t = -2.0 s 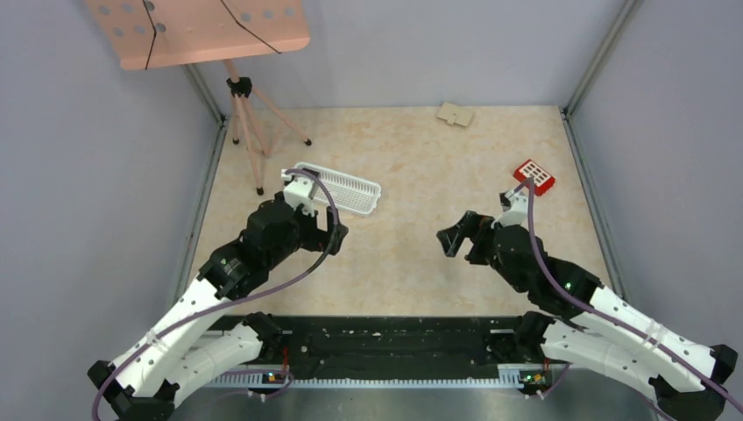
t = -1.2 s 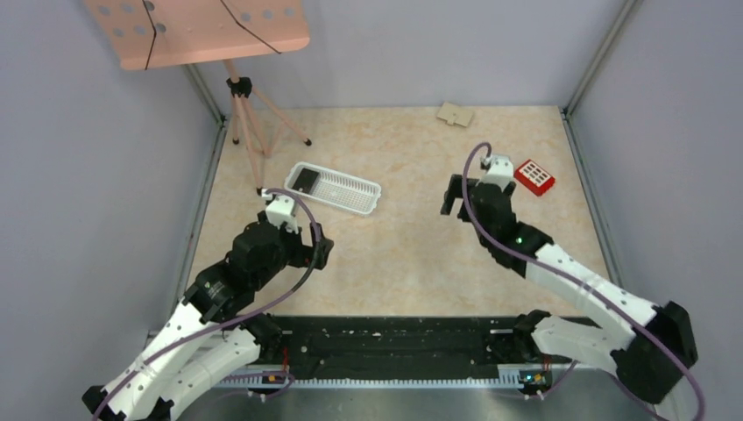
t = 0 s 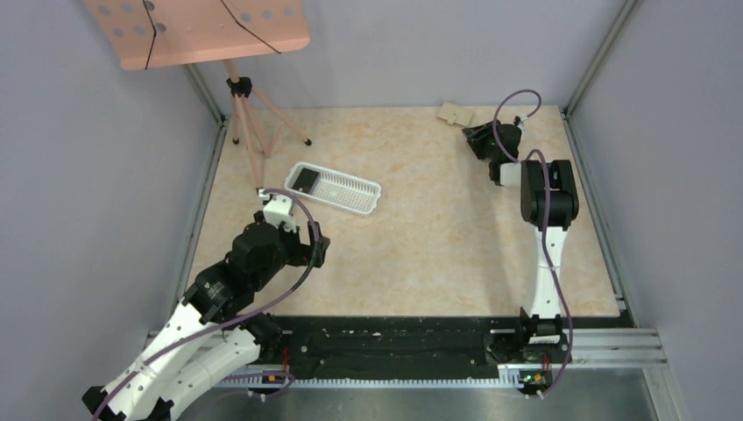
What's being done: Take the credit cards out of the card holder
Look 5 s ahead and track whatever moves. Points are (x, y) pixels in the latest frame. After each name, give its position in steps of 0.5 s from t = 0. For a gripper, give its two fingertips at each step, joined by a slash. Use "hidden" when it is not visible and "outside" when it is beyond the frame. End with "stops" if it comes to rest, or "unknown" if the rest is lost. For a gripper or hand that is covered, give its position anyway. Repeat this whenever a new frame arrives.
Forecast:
beige card holder: (455, 114) (455, 114) (452, 116) (450, 150) (441, 205) (422, 253) (413, 275) (412, 276) (411, 276) (407, 280) hidden
robot's left gripper: (294, 233)/(327, 239) (292, 233)/(326, 239) (291, 233)/(325, 238) (292, 233)/(326, 239) (294, 235)/(327, 241) (295, 239)/(327, 243) (315, 249)/(344, 250) (320, 239)/(349, 240) (327, 255)/(354, 256) (333, 267)/(358, 268) (328, 264)/(352, 263)
robot's right gripper: (462, 132)/(467, 140) (463, 122)/(466, 129) (464, 126)/(464, 126) (464, 157)/(464, 157) (464, 214)/(464, 214) (445, 249)/(445, 249) (433, 258)/(439, 257) (418, 272)/(434, 279) (417, 266)/(432, 274) (393, 257)/(407, 256) (397, 279)/(409, 276)

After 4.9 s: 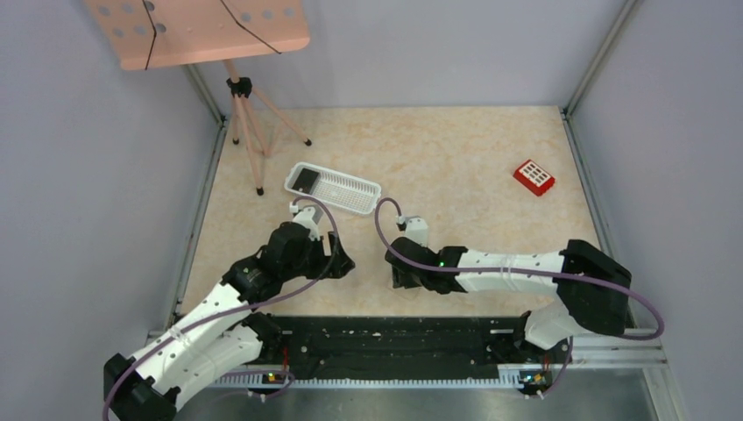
robot's left gripper: (328, 263)/(353, 263) (326, 266)/(350, 266) (326, 267)/(350, 266) (327, 268)/(351, 267) (334, 273)/(356, 272) (344, 276)/(365, 275) (354, 281)/(375, 280) (360, 279)/(381, 279) stops
robot's right gripper: (394, 276)/(407, 274) (404, 277)/(416, 275) (407, 273)/(419, 272) (414, 274)/(416, 274) (411, 277)/(411, 277) (408, 271)/(408, 270) (410, 267)/(410, 267) (406, 263)/(406, 263) (412, 263)/(412, 263) stops

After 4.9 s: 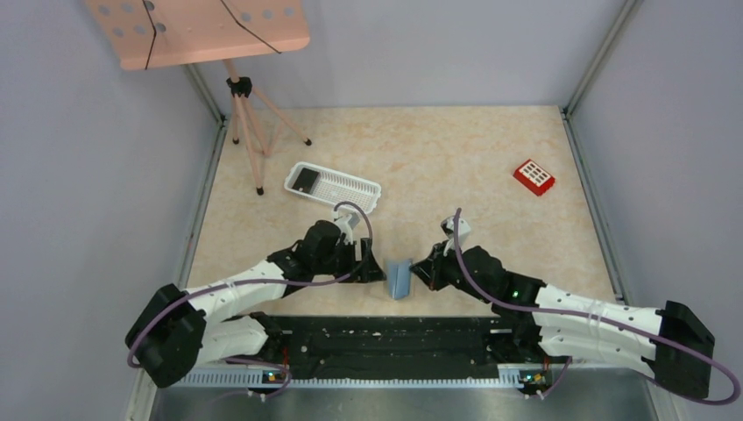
robot's left gripper: (366, 277)/(385, 276) (369, 280)/(380, 280) (375, 281)/(375, 281) (375, 284)/(375, 284) stops
robot's right gripper: (411, 266)/(411, 266) (424, 267)/(427, 266) (413, 276)/(425, 274) (412, 282)/(428, 283) (409, 282)/(424, 284) (398, 282)/(411, 283) (388, 285)/(395, 285) (403, 275)/(417, 277) (411, 282)/(426, 284) (404, 281)/(417, 282) (403, 281)/(415, 281)

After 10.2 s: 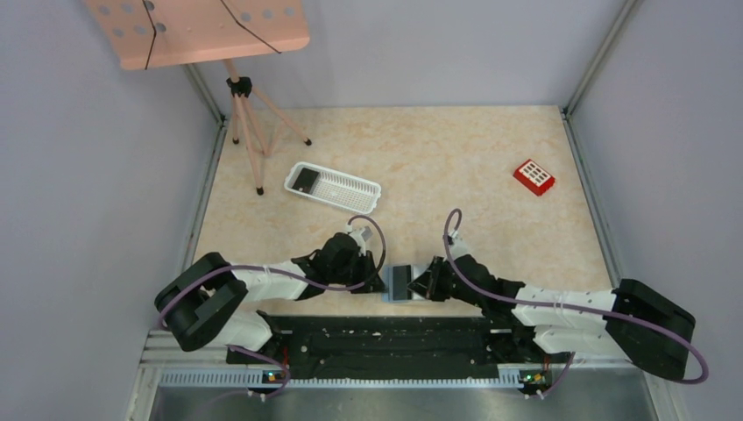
black credit card: (402, 281) (413, 281) (419, 274) (422, 264) (425, 259) (426, 259) (424, 258) (411, 246) (351, 210) (283, 184) (288, 176)
robot's left gripper: (385, 289)/(387, 289) (385, 289)/(387, 289) (379, 281)/(389, 281) (378, 247)/(397, 258) (392, 250)/(403, 274) (402, 259)/(409, 282) (413, 268)/(413, 268) (405, 256)/(405, 256) (350, 214)/(350, 214) (291, 190)/(291, 190) (290, 185)/(290, 185)
robot's right gripper: (408, 285)/(408, 285) (415, 287)/(415, 287) (428, 276)/(428, 276) (427, 265)/(427, 265) (431, 262)/(431, 262) (430, 263)/(430, 263) (428, 261)/(429, 262) (442, 250)/(449, 255) (437, 256)/(445, 258) (425, 276)/(445, 273) (436, 275)/(458, 270)

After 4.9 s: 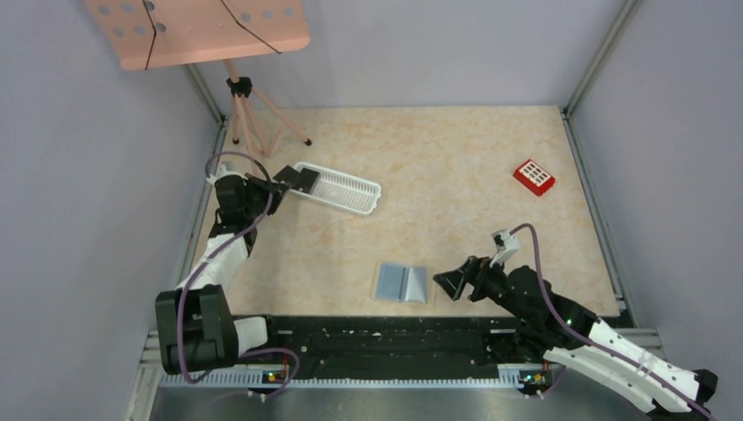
black credit card: (287, 177) (296, 174) (298, 179) (302, 180) (303, 180) (302, 179) (302, 179) (304, 179) (306, 179) hidden hidden
robot's left gripper: (288, 185)/(288, 185) (294, 179)/(294, 179) (296, 187)/(296, 187) (299, 189)/(300, 186) (302, 191)/(303, 183) (300, 186)/(301, 186) (299, 186)/(299, 186) (301, 187)/(301, 185) (297, 188)/(300, 180) (297, 192)/(300, 184) (317, 173)/(322, 169)

